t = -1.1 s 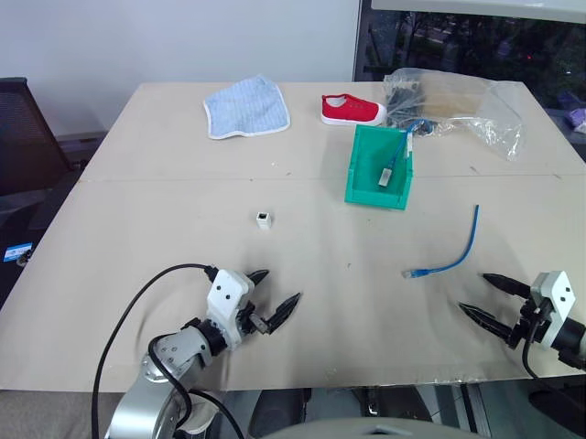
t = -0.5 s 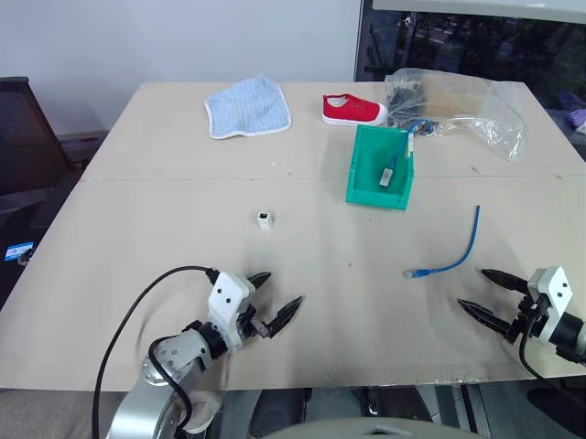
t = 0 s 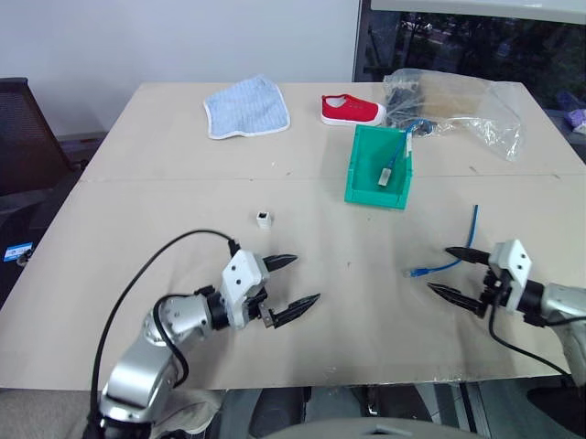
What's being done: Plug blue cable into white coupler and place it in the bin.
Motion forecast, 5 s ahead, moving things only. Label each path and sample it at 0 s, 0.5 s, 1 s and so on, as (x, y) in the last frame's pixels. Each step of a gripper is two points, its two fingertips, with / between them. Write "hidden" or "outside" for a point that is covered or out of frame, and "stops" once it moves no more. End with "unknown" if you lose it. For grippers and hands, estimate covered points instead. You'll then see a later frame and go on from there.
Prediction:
blue network cable: (457, 257) (457, 257) (424, 252) (396, 245) (396, 242) (403, 236) (410, 227) (417, 221) (417, 222) (430, 219) (447, 214)
left gripper: (299, 257)/(320, 294) (318, 267)/(322, 318) (312, 262)/(318, 310) (301, 239)/(319, 274) (329, 232)/(337, 268) (346, 232)/(351, 258) (361, 233)/(365, 247) (373, 234)/(376, 238) (371, 233)/(374, 242) (321, 217)/(340, 234) (244, 208)/(284, 217)
right gripper: (445, 249)/(427, 284) (411, 264)/(409, 283) (369, 252)/(370, 261) (360, 221)/(357, 256) (422, 252)/(402, 285) (413, 248)/(394, 277) (401, 241)/(385, 263) (390, 235)/(377, 250) (379, 231)/(373, 240) (387, 223)/(383, 229) (403, 216)/(399, 221)

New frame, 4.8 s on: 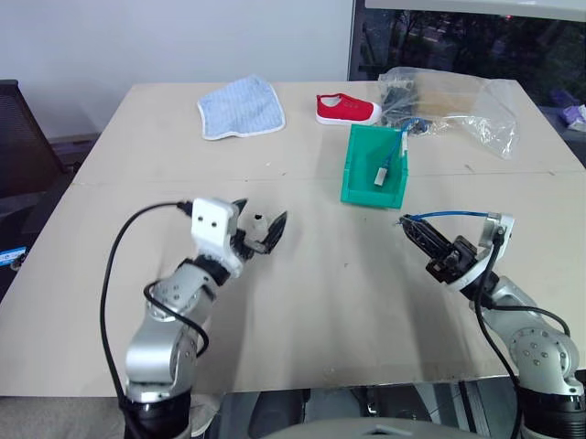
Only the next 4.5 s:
blue network cable: (447, 213) (448, 216) (447, 219) (424, 204) (412, 207) (401, 209) (395, 212) (421, 174) (418, 121) (397, 129)
white coupler: (264, 220) (264, 220) (266, 218) (353, 262) (351, 264) (348, 267) (348, 269) (365, 230) (374, 180) (359, 181)
left gripper: (247, 198)/(287, 211) (240, 221)/(280, 225) (257, 219)/(276, 220) (356, 257)/(356, 272) (355, 259)/(356, 274) (354, 262)/(355, 276) (351, 262)/(352, 279) (334, 224)/(346, 254) (316, 185)/(342, 211) (307, 177)/(336, 201)
right gripper: (405, 215)/(400, 219) (401, 218)/(396, 222) (397, 221)/(393, 226) (364, 239)/(362, 249) (359, 246)/(357, 257) (353, 253)/(353, 264) (351, 253)/(349, 263) (370, 212)/(366, 221) (376, 162)/(373, 169) (414, 125)/(391, 147)

